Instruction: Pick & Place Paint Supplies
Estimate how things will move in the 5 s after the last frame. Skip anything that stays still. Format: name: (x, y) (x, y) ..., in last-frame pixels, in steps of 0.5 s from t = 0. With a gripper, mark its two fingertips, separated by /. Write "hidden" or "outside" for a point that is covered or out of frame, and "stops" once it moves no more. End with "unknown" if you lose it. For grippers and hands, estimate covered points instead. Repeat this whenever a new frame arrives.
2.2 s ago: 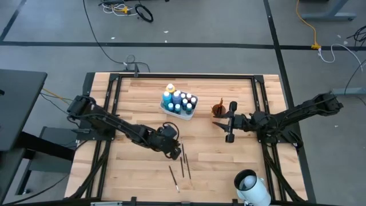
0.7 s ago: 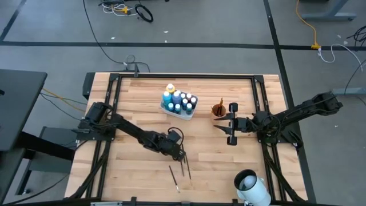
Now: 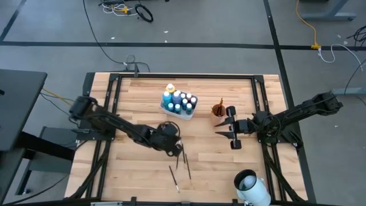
thin dark paintbrush: (178, 156) (184, 151) (184, 149) (184, 147) (184, 142) (184, 139) (184, 138) (185, 136) (198, 122) (215, 109) (220, 107)
robot's left gripper: (181, 139)/(181, 139) (188, 134)/(188, 134) (189, 135)/(189, 135) (189, 134)/(189, 134) (189, 133)/(189, 133) (189, 133)/(189, 133) (189, 132)/(189, 132) (189, 132)/(189, 132) (188, 129)/(189, 132) (185, 132)/(186, 134) (185, 132)/(186, 134)
robot's right gripper: (215, 132)/(214, 126) (209, 140)/(207, 133) (194, 145)/(192, 138) (188, 143)/(186, 137) (185, 138)/(185, 134) (185, 138)/(185, 137) (186, 137)/(185, 132) (185, 133)/(185, 133) (193, 127)/(193, 126) (221, 99)/(222, 99) (219, 108)/(219, 108)

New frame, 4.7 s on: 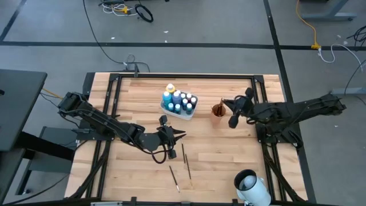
robot's left gripper: (185, 132)/(186, 134) (184, 134)/(185, 136) (182, 136)/(182, 137) (181, 155)/(180, 156) (180, 172)/(179, 175) (180, 185)/(175, 190) (182, 189)/(177, 194) (181, 190)/(175, 195) (181, 190)/(175, 195) (183, 192)/(178, 196) (181, 192)/(178, 195)
robot's right gripper: (223, 100)/(224, 100) (217, 112)/(218, 110) (212, 110)/(214, 105) (211, 140)/(209, 134) (203, 143)/(201, 138) stops

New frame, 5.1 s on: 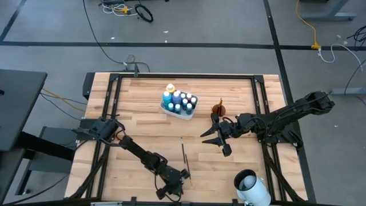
white-tipped dark paintbrush: (177, 181) (181, 179) (185, 170) (186, 161) (186, 158) (190, 154) (205, 137) (222, 109) (218, 111) stops
robot's left gripper: (181, 192)/(178, 194) (185, 186)/(185, 187) (190, 172)/(190, 173) (193, 163)/(193, 163) (193, 160)/(193, 160) (193, 159)/(193, 160) (193, 151)/(193, 156) stops
robot's right gripper: (202, 142)/(200, 136) (202, 142)/(200, 136) (203, 152)/(200, 146) (188, 164)/(184, 153) (185, 163)/(183, 158) (185, 161)/(184, 160) (200, 139)/(200, 138) (220, 109)/(220, 108) (216, 111)/(217, 110) (214, 115)/(215, 112) (212, 128)/(211, 123)

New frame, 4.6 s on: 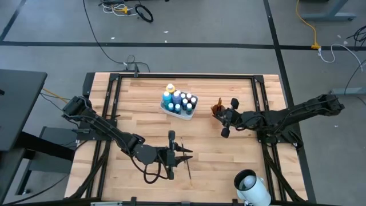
robot's left gripper: (192, 151)/(192, 156) (192, 152)/(192, 157) (183, 139)/(185, 142) (180, 135)/(183, 136) (180, 138)/(183, 139) (181, 135)/(183, 136) (182, 137)/(182, 137) (187, 137)/(187, 137) (188, 138)/(188, 138) (190, 141)/(190, 141) (194, 142)/(194, 142)
robot's right gripper: (212, 115)/(213, 112) (216, 138)/(214, 132) (214, 156)/(211, 151) (213, 156)/(210, 151) (213, 156)/(210, 151) (213, 156)/(210, 151) (213, 156)/(210, 151) (213, 156)/(210, 151) (213, 156)/(210, 151) (208, 162)/(206, 157) (194, 165)/(193, 158)

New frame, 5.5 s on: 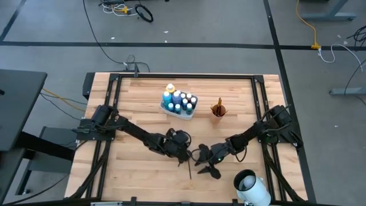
robot's right gripper: (198, 173)/(195, 166) (198, 173)/(195, 166) (198, 173)/(195, 166) (198, 173)/(195, 166) (198, 173)/(195, 166) (198, 173)/(195, 166) (198, 173)/(195, 166) (198, 173)/(195, 166) (198, 173)/(195, 166) (198, 173)/(195, 166) (193, 165)/(192, 158)

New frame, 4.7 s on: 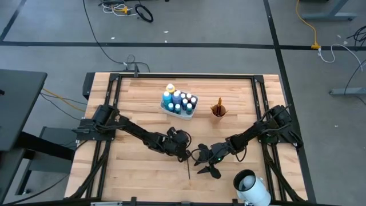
thin dark paintbrush: (182, 153) (184, 150) (186, 148) (188, 145) (189, 143) (191, 141) (198, 134) (219, 113) stops
robot's left gripper: (188, 141)/(189, 141) (191, 141)/(191, 141) (193, 141)/(193, 141) (195, 141)/(195, 141) (195, 142)/(195, 142) (192, 143)/(193, 145) (185, 142)/(186, 146) (184, 143)/(186, 146) (184, 143)/(186, 146) (188, 147)/(189, 151) (191, 158)/(190, 162)
robot's right gripper: (198, 173)/(195, 166) (191, 162)/(190, 154) (186, 157)/(185, 148) (185, 151)/(183, 143) (180, 151)/(179, 147) (180, 149)/(180, 149) (195, 135)/(195, 135) (214, 107)/(215, 106) (214, 109)/(215, 108) (213, 111)/(214, 109) (208, 115)/(210, 110)

